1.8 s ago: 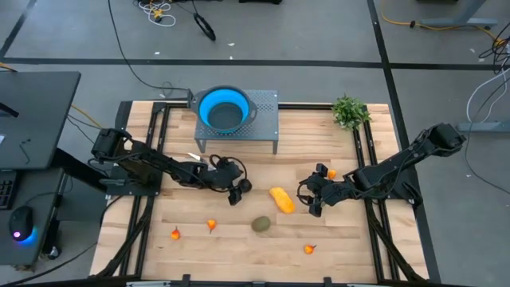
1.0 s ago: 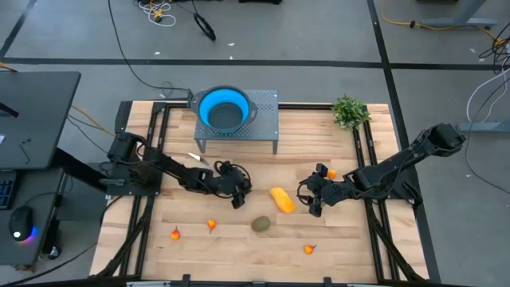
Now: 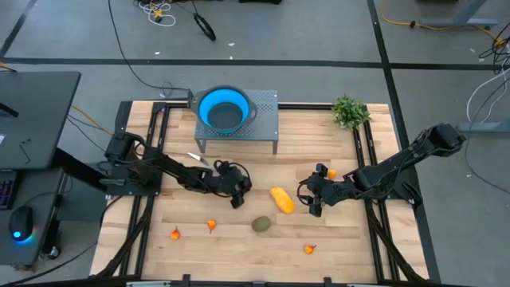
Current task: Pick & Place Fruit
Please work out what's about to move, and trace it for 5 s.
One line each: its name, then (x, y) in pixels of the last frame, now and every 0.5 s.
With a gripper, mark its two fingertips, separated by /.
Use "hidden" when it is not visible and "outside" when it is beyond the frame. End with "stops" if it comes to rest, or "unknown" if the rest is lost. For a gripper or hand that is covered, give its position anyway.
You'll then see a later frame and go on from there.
dark avocado: (245, 184) (231, 151) (218, 117) (220, 111) (226, 110) (231, 110) stops
robot's left gripper: (244, 177)/(249, 189) (248, 166)/(251, 180) (216, 109)/(227, 120) (216, 103)/(228, 113) (214, 101)/(230, 113) (211, 104)/(224, 120) (222, 164)/(226, 182) (220, 183)/(228, 200) (216, 207)/(225, 220) (215, 214)/(225, 227) (210, 218)/(221, 229)
robot's right gripper: (297, 196)/(300, 183) (297, 196)/(300, 183) (296, 195)/(299, 183) (296, 195)/(299, 183) (296, 195)/(299, 183) (297, 195)/(299, 183) (296, 195)/(299, 183) (295, 193)/(297, 180) (296, 202)/(296, 188) (306, 213)/(305, 201) (307, 218)/(306, 206)

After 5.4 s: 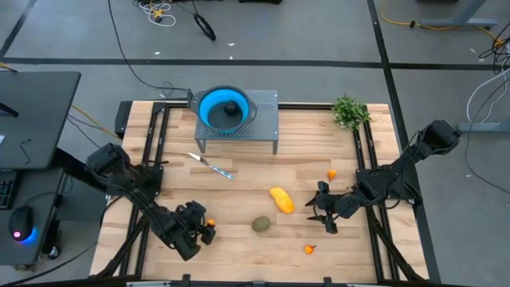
small orange pear: (210, 223) (210, 223) (209, 222) (209, 221) (217, 210) (243, 184) hidden hidden hidden (229, 125) (228, 126)
robot's left gripper: (201, 216)/(214, 226) (200, 218)/(214, 228) (203, 219)/(213, 225) (206, 219)/(212, 224) (214, 211)/(219, 215) (241, 180)/(247, 185) (249, 126)/(256, 132) (229, 105)/(237, 111) (227, 105)/(239, 114) (241, 153)/(250, 166) (242, 194)/(252, 208)

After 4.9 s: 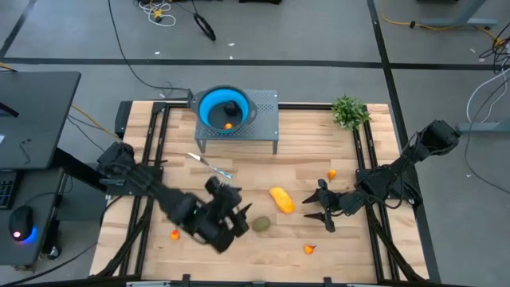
robot's left gripper: (241, 187)/(251, 201) (251, 207)/(258, 221) (250, 206)/(257, 219) (242, 234)/(246, 247) (205, 241)/(211, 253) (185, 230)/(193, 241) (173, 234)/(184, 240) (167, 234)/(181, 240) (168, 234)/(182, 240) stops

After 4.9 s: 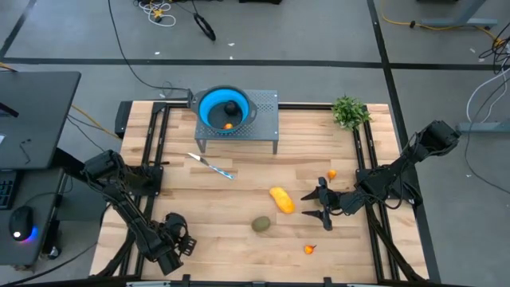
small red-orange pear: hidden hidden hidden (206, 213) (235, 172) (230, 131) (224, 119) stops
robot's left gripper: (172, 233)/(185, 239) (173, 233)/(184, 239) (177, 235)/(182, 238) (207, 211)/(211, 215) (243, 165)/(247, 171) (231, 116)/(236, 121) (222, 107)/(234, 115) (239, 133)/(248, 145) (250, 177)/(254, 191) (253, 173)/(258, 186) (247, 170)/(251, 184)
robot's right gripper: (302, 213)/(301, 200) (302, 212)/(301, 199) (301, 211)/(301, 198) (301, 211)/(300, 198) (301, 213)/(300, 200) (302, 215)/(301, 202) (302, 212)/(302, 199) (302, 210)/(302, 197) (294, 202)/(296, 189) (285, 210)/(285, 197) (281, 210)/(283, 194)

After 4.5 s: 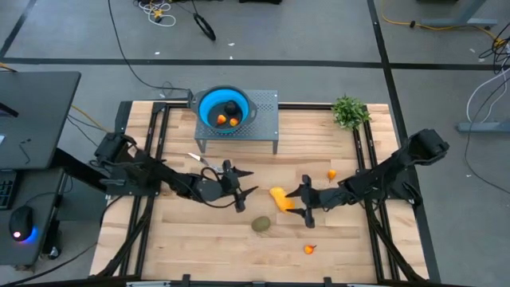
yellow mango: (282, 199) (277, 202) (272, 204) (270, 200) (268, 197) (266, 195) (262, 189) (252, 172) (247, 163) (244, 174) (242, 179)
robot's left gripper: (253, 173)/(258, 186) (247, 170)/(251, 184) (235, 174)/(238, 187) (234, 175)/(237, 189) (234, 173)/(237, 187) (236, 160)/(240, 173) (237, 158)/(240, 171) (237, 158)/(241, 171) (225, 155)/(228, 170) (232, 161)/(232, 182) (237, 163)/(237, 185)
robot's right gripper: (285, 210)/(285, 197) (281, 210)/(283, 194) (276, 212)/(279, 196) (275, 210)/(278, 195) (272, 206)/(275, 191) (270, 202)/(272, 188) (267, 199)/(269, 186) (255, 179)/(260, 166) (249, 172)/(255, 159) (246, 185)/(250, 171) (244, 190)/(247, 175)

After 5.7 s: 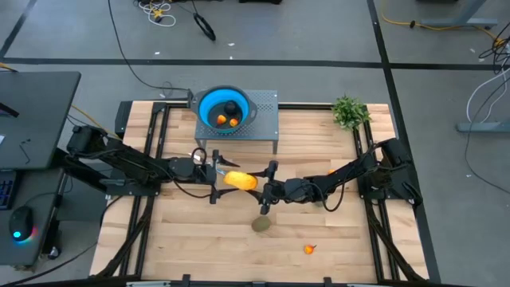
yellow mango: (241, 180) (240, 176) (240, 172) (240, 166) (233, 142) (223, 114) (218, 101) (217, 109) stops
robot's left gripper: (240, 166)/(240, 188) (240, 169)/(240, 184) (239, 164)/(240, 179) (238, 159)/(240, 174) (230, 139)/(236, 154) (208, 91)/(220, 101) (210, 95)/(221, 105) (211, 95)/(226, 110) (225, 113)/(232, 133) (230, 149)/(233, 170) (236, 165)/(235, 187)
robot's right gripper: (245, 190)/(247, 175) (245, 187)/(248, 173) (246, 183)/(250, 168) (247, 181)/(253, 164) (253, 174)/(263, 159) (251, 173)/(260, 157) (251, 173)/(260, 157) (252, 173)/(260, 158) (247, 188)/(252, 170) (258, 192)/(262, 174) (281, 215)/(279, 196)

